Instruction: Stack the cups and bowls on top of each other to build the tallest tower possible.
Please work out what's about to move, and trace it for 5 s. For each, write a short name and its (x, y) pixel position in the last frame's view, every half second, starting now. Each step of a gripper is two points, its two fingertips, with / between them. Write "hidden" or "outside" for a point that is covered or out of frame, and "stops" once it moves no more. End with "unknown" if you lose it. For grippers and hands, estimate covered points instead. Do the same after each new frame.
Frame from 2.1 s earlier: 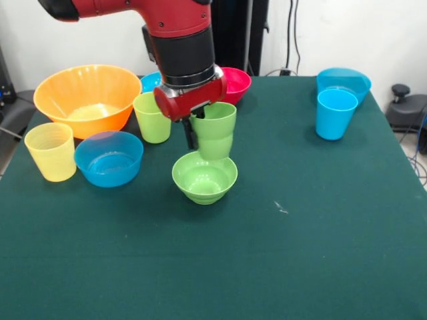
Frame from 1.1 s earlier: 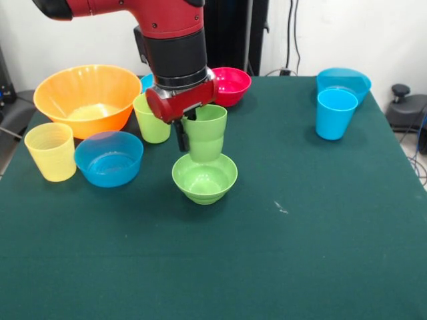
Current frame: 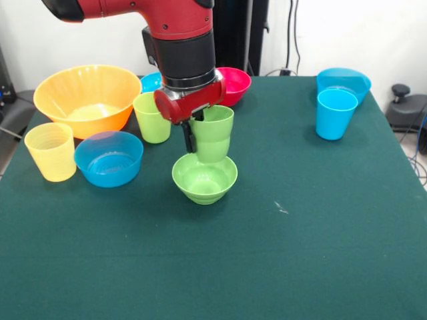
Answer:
green ridged cup: (211, 133) (209, 165) (211, 166) (211, 166) (211, 166) (211, 166) (211, 166) (211, 166) (208, 166) (200, 164) (202, 165)
gripper: (200, 149)/(200, 149) (211, 144)/(192, 155) (212, 144)/(193, 155) (230, 143)/(212, 154) (263, 142)/(249, 154) (286, 152)/(273, 164) (316, 158)/(306, 169) (320, 159)/(310, 170) (297, 178)/(281, 190) (289, 196)/(269, 207) (318, 192)/(299, 205)

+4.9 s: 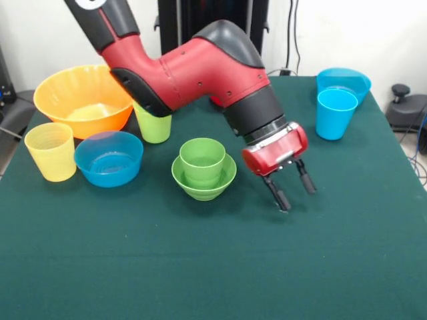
gripper: (315, 193)/(296, 205) (337, 187)/(320, 200) (344, 170)/(330, 183) (317, 122)/(304, 134) (292, 118)/(277, 128) (260, 135)/(242, 145) (231, 135)/(211, 143) (223, 131)/(202, 140) (226, 136)/(206, 145) (208, 143)/(188, 152) (200, 142)/(180, 152)

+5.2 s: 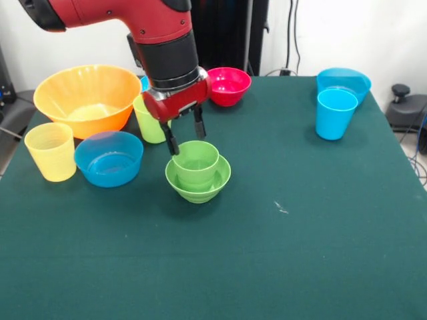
gripper: (202, 140)/(183, 151) (208, 135)/(190, 147) (211, 133)/(193, 145) (179, 120)/(159, 133) (147, 109)/(127, 125) (138, 123)/(118, 138) (154, 148)/(134, 163) (151, 163)/(131, 179) (149, 166)/(129, 181) (151, 165)/(132, 180) (146, 152)/(127, 167)

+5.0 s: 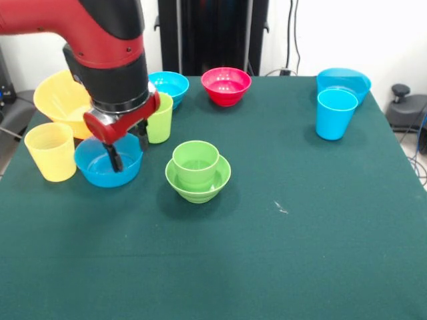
translucent blue bowl: (109, 159) (109, 159) (109, 159) (109, 159) (109, 159) (110, 159) (110, 161) (113, 164) (115, 167) (116, 169) (117, 170)
gripper: (146, 152)/(127, 167) (117, 143)/(96, 156) (99, 144)/(77, 157) (108, 162)/(87, 175) (103, 171)/(82, 184) (105, 179)/(84, 191) (114, 182)/(94, 195) (114, 183)/(96, 195) (97, 186)/(96, 186) (94, 185)/(94, 185) (98, 186)/(98, 186)

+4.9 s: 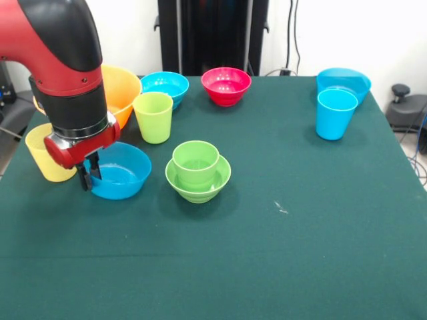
translucent blue bowl: (117, 170) (119, 169) (128, 162) (130, 153) (131, 145) (142, 131) (150, 123) (156, 118) (158, 105) (169, 78) (195, 55)
gripper: (97, 186)/(97, 186) (97, 183)/(97, 183) (106, 174)/(106, 174) (107, 166)/(107, 166) (108, 159)/(108, 159) (119, 146)/(119, 146) (128, 136)/(128, 136) (132, 135)/(132, 135) (133, 121)/(133, 121) (135, 87)/(135, 87) (161, 62)/(161, 62)

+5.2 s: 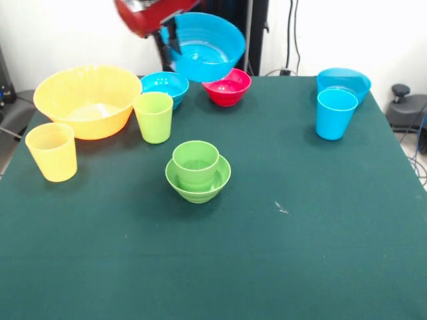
translucent blue bowl: (204, 47) (244, 60) (239, 66) (227, 76) (221, 86) (220, 87) (232, 82) (237, 85) (233, 94) (222, 108) (222, 113)
gripper: (176, 61)/(176, 61) (215, 70)/(215, 70) (208, 75)/(208, 75) (197, 84)/(197, 84) (192, 96)/(192, 96) (192, 98)/(192, 98) (203, 94)/(203, 94) (210, 97)/(210, 97) (204, 108)/(204, 108) (194, 121)/(194, 121) (190, 122)/(190, 122)

